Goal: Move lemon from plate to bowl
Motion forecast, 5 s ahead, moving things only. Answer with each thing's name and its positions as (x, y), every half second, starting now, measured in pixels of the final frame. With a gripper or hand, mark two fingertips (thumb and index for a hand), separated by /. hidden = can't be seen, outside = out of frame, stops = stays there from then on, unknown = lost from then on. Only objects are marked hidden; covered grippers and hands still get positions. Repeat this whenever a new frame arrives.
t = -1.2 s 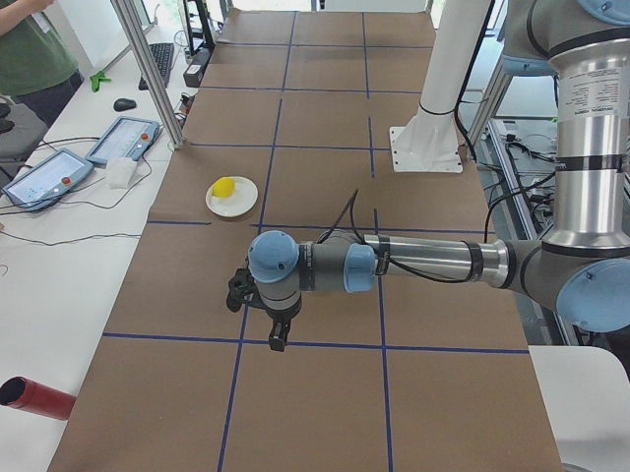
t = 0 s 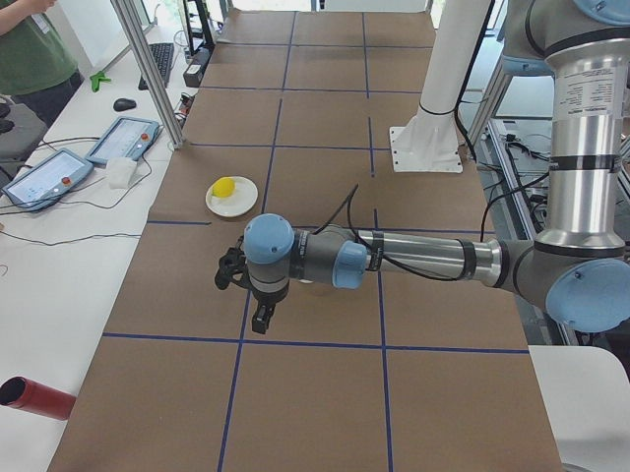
yellow lemon: (223, 187) hidden hidden hidden (223, 187) (223, 188) (222, 189) (219, 187) (217, 185) (238, 181) (257, 199)
black robot gripper: (259, 332)/(264, 321) (233, 273)/(237, 261) (218, 228)/(221, 217) (221, 209)/(223, 199) (225, 191)/(226, 182) (228, 193)/(228, 183) (231, 197)/(230, 186) (228, 195)/(227, 184) (226, 194)/(225, 183) (242, 194)/(243, 183) (260, 213)/(262, 201)

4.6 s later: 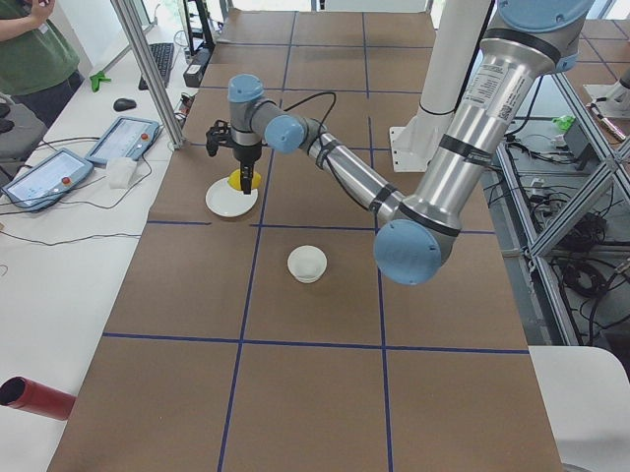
yellow lemon: (244, 180) (262, 206) (280, 232) (294, 252) (298, 255) (302, 258) (304, 260) (304, 261) hidden hidden hidden
black robot gripper: (246, 194)/(248, 183) (265, 220)/(267, 209) (284, 246)/(286, 234) (298, 266)/(301, 253) (300, 269)/(303, 256) (302, 271)/(305, 258) (303, 273)/(306, 259) (301, 273)/(305, 259) (292, 295)/(296, 281) (283, 319)/(287, 306) (275, 339)/(279, 327)
human hand on the left: (34, 1)/(51, 1) (35, 1)/(53, 1) (36, 1)/(54, 1) (36, 1)/(55, 1) (36, 1)/(55, 1) (36, 1)/(54, 1) (35, 33)/(47, 37) (33, 91)/(33, 102) (24, 96)/(23, 107) (15, 96)/(14, 105) (8, 96)/(7, 103)
human hand on the right: outside outside outside outside outside outside outside (65, 36)/(73, 43) (65, 42)/(73, 49) (66, 49)/(73, 56) (64, 54)/(71, 60)

